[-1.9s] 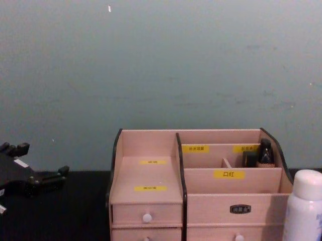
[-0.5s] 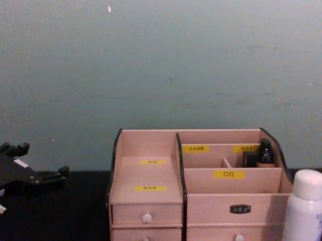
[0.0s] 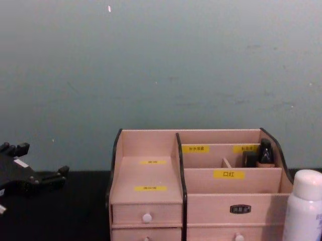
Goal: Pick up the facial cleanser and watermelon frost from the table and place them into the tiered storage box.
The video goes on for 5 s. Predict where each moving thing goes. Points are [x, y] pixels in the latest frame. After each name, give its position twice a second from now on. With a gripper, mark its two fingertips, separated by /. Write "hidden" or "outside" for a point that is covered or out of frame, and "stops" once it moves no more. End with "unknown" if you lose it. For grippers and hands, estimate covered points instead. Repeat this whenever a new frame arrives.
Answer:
right gripper: outside outside outside outside outside outside outside [292, 215]/[308, 189] [287, 218]/[305, 192] [282, 220]/[301, 194] [284, 219]/[300, 197]

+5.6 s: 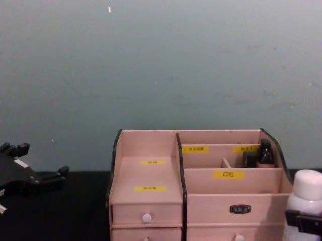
white spray bottle: [304, 228] [305, 217] [305, 206] [303, 189] [289, 149] [268, 125] [246, 117] [228, 114] [221, 117] [218, 120] [217, 127]
right gripper: [287, 218]/[299, 202] [289, 207]/[300, 192] [291, 196]/[302, 182] [290, 179]/[301, 167] [276, 139]/[288, 130] [256, 116]/[268, 109] [234, 108]/[247, 102] [217, 105]/[230, 100] [209, 108]/[224, 103] [206, 111]/[220, 105] [205, 118]/[219, 113]

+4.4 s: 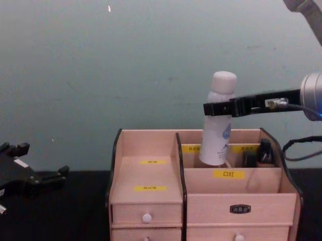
white spray bottle: [218, 118] [217, 124] [216, 139] [215, 152] [216, 155] [211, 153] stops
right gripper: [206, 109]/[220, 104] [205, 115]/[219, 110] [204, 131]/[218, 124] [203, 143]/[218, 135] [205, 148]/[219, 139] [203, 150]/[226, 138] [200, 151]/[231, 138] [206, 146]/[237, 132] [221, 159]/[249, 140] [237, 184]/[261, 157] outside

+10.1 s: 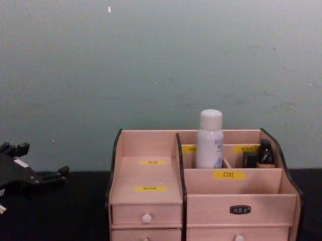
clear jar with blue lid: hidden hidden hidden hidden [251, 197] [220, 175] [190, 152] [163, 145] [155, 147] [150, 154] [150, 156]
right gripper: outside outside outside outside [250, 193]/[263, 168] [217, 169]/[232, 150] [183, 145]/[201, 130] [154, 138]/[174, 125] [145, 141]/[164, 129] [140, 148]/[160, 135] [139, 150]/[159, 137]

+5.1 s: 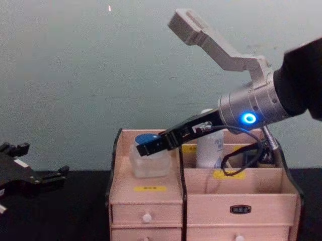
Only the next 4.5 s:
right gripper: [139, 151]/[159, 137] [138, 151]/[161, 136] [136, 152]/[164, 135] [136, 149]/[164, 132] [146, 137]/[175, 122] [199, 134]/[231, 121] [252, 131]/[287, 121] [284, 129]/[321, 120] outside outside

